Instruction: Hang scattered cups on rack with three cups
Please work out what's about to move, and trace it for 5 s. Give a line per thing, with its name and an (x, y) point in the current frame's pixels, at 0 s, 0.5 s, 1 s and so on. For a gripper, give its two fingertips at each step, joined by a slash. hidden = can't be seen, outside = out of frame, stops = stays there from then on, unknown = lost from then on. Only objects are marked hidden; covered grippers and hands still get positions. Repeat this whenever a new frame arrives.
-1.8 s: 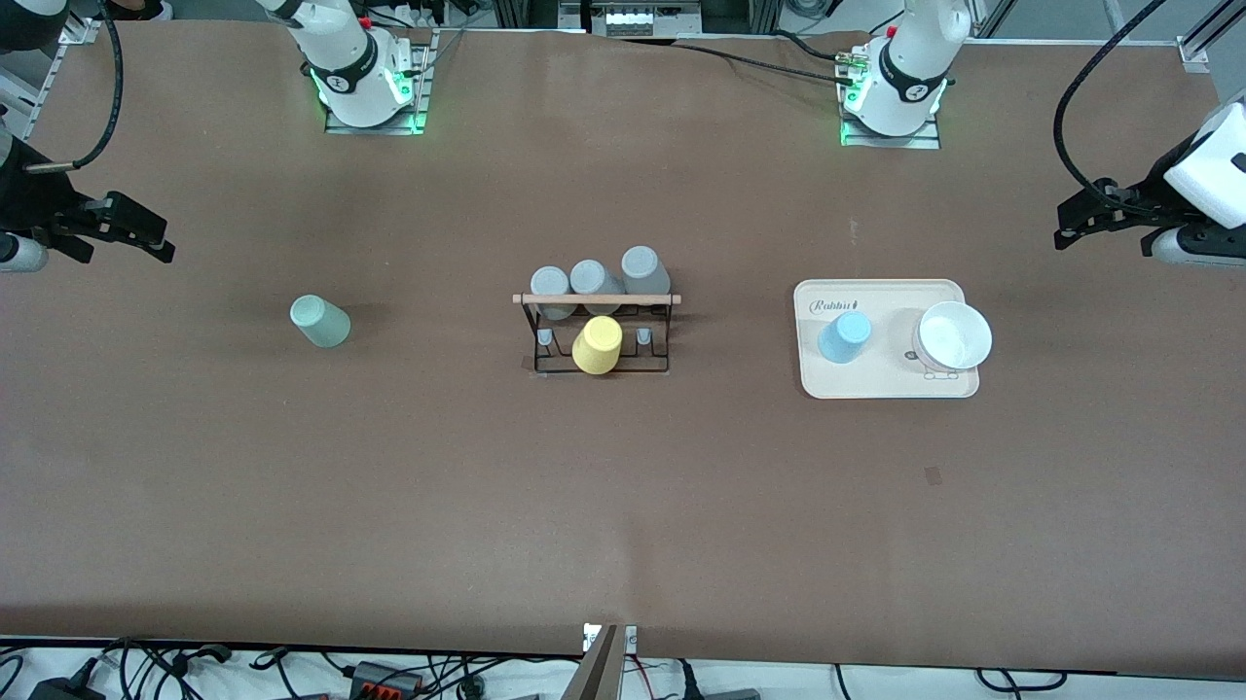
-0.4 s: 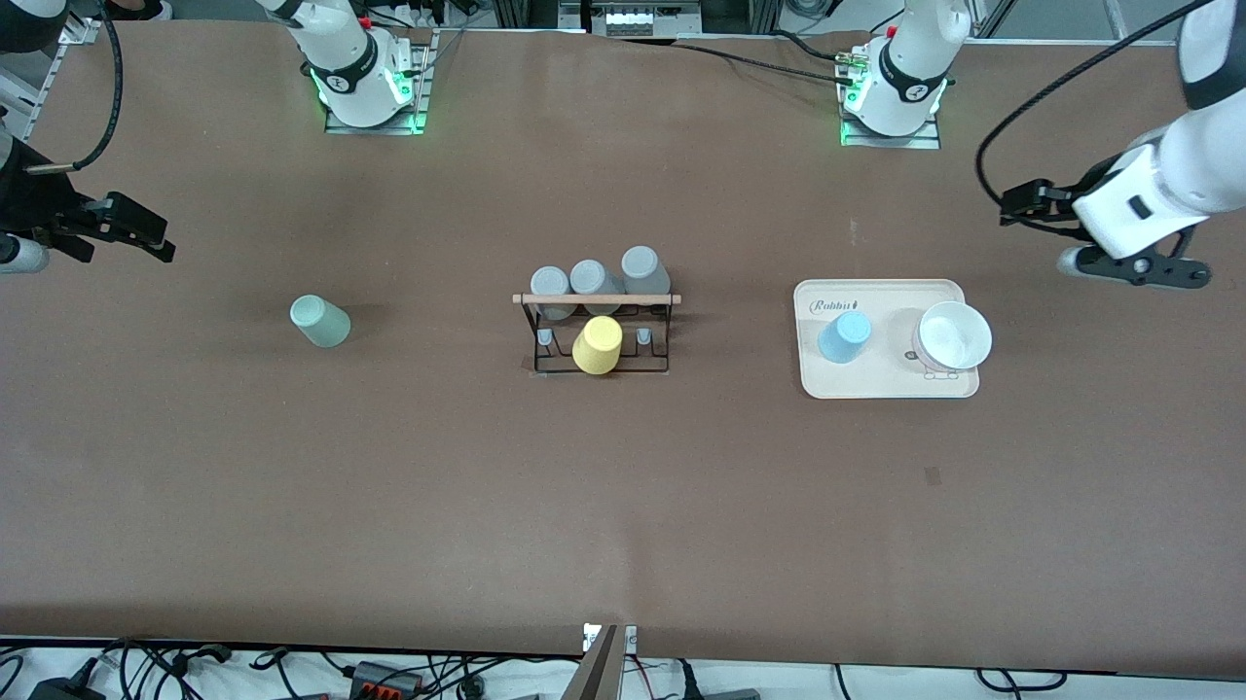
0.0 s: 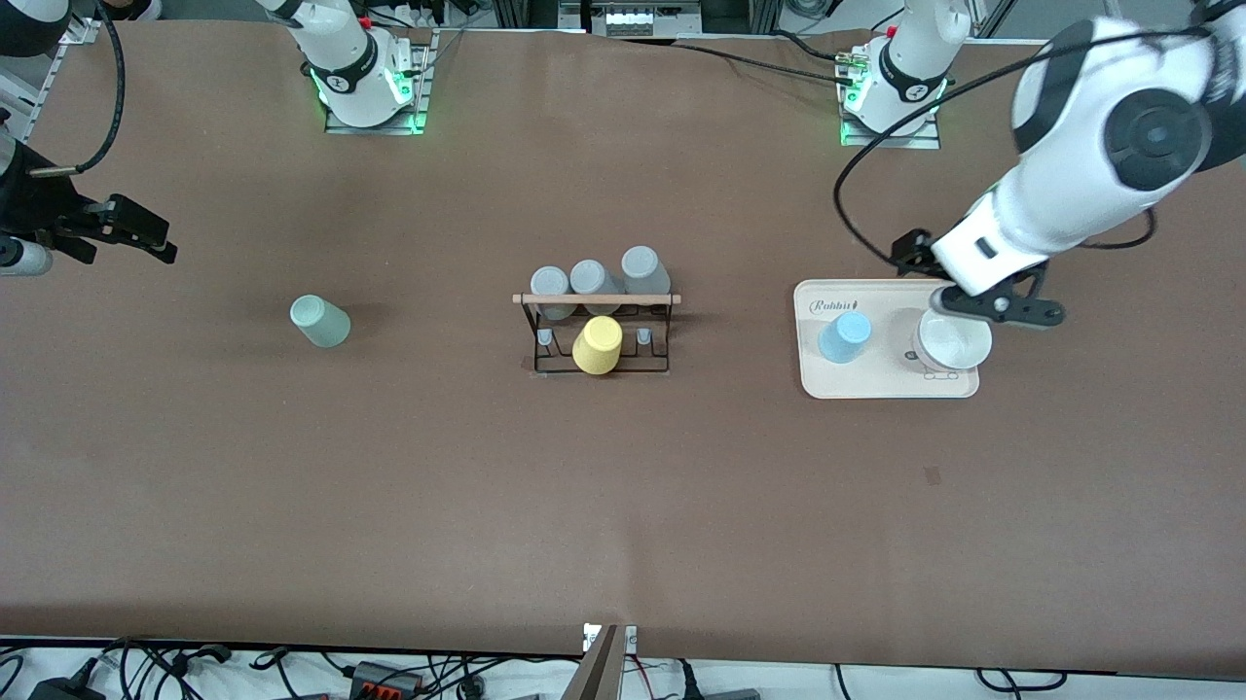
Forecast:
light blue cup: (843, 336) (843, 336) (843, 336) (843, 336) (844, 339) (846, 343) (850, 349) (821, 349) (750, 342) (680, 335) hidden
robot's left gripper: (900, 272)/(967, 282) (841, 323)/(898, 331) (828, 326)/(881, 333) (824, 327)/(876, 335) (826, 330)/(874, 336) (832, 333)/(867, 338) (849, 337)/(888, 342) (789, 338)/(835, 342) (673, 338)/(716, 334) (634, 320)/(676, 316) (630, 321)/(671, 317)
robot's right gripper: (96, 257)/(170, 257) (109, 269)/(181, 269) (125, 282)/(194, 283) (145, 299)/(211, 299) (178, 314)/(240, 314) (215, 323)/(273, 322) (251, 311)/(305, 310) (267, 307)/(319, 306) (273, 310)/(325, 308) (282, 310)/(332, 309) (295, 311)/(334, 309)

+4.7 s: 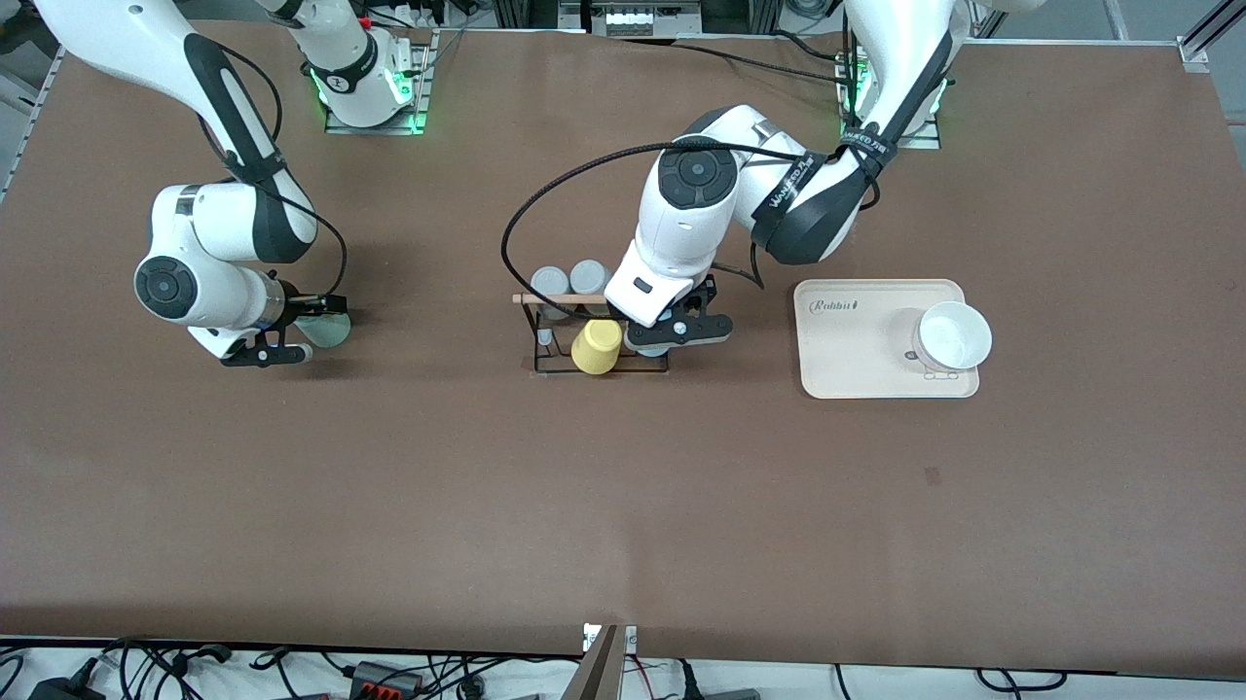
pale green cup: (319, 321) (316, 327) (312, 333) (313, 338) (337, 339) (363, 341) (405, 344) (447, 348) (495, 347) (529, 342) (538, 341)
robot's left gripper: (631, 320)/(673, 315) (626, 324)/(667, 320) (627, 327)/(667, 322) (626, 327)/(665, 324) (617, 331)/(675, 326) (692, 338)/(756, 338) (851, 309)/(925, 322) (979, 257)/(1057, 265) (1014, 259)/(1092, 263) (1024, 259)/(1103, 262) (1027, 258)/(1106, 261)
robot's right gripper: (286, 310)/(336, 308) (297, 311)/(331, 309) (280, 316)/(317, 314) (283, 323)/(322, 320) (308, 324)/(348, 322) (331, 323)/(371, 323) (363, 326)/(405, 327) (411, 332)/(451, 332) (472, 326)/(512, 328) (504, 322)/(543, 323) (515, 318)/(554, 319)

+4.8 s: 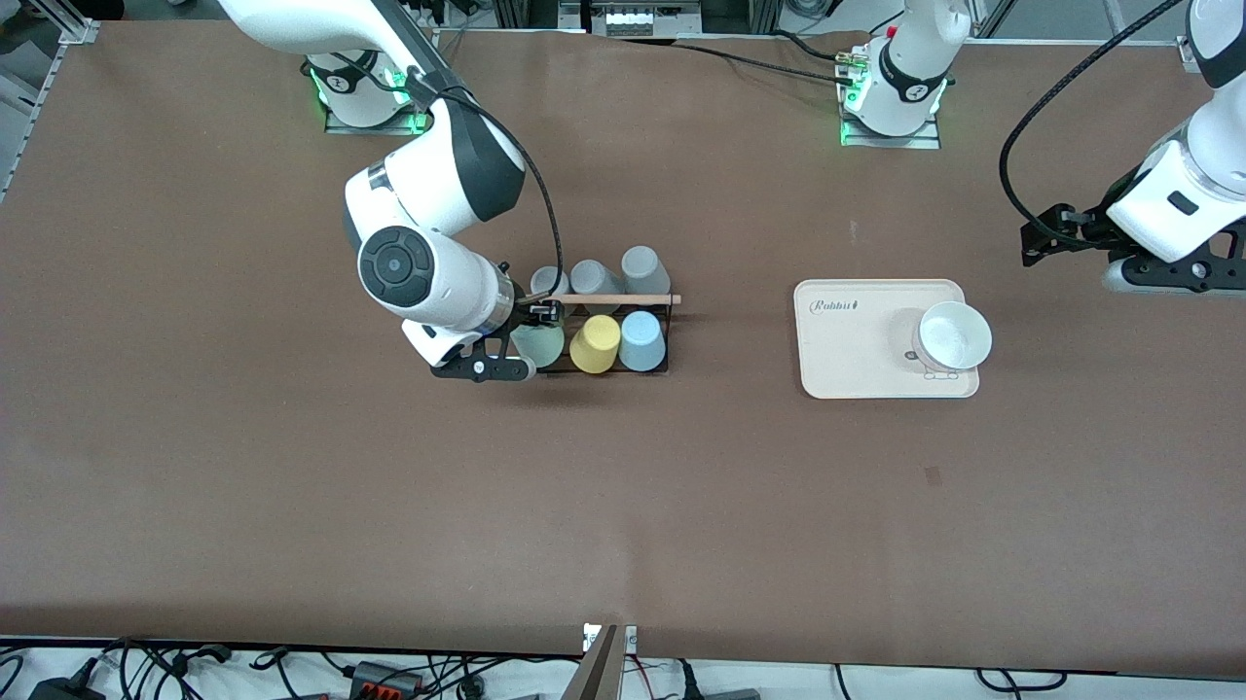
robot's right gripper: (510, 320)/(549, 321) (518, 318)/(557, 319) (507, 325)/(561, 327) (463, 345)/(524, 349) (315, 347)/(384, 354) (131, 359)/(203, 365) (43, 328)/(123, 331) (81, 279)/(155, 282) (96, 266)/(169, 268) stops

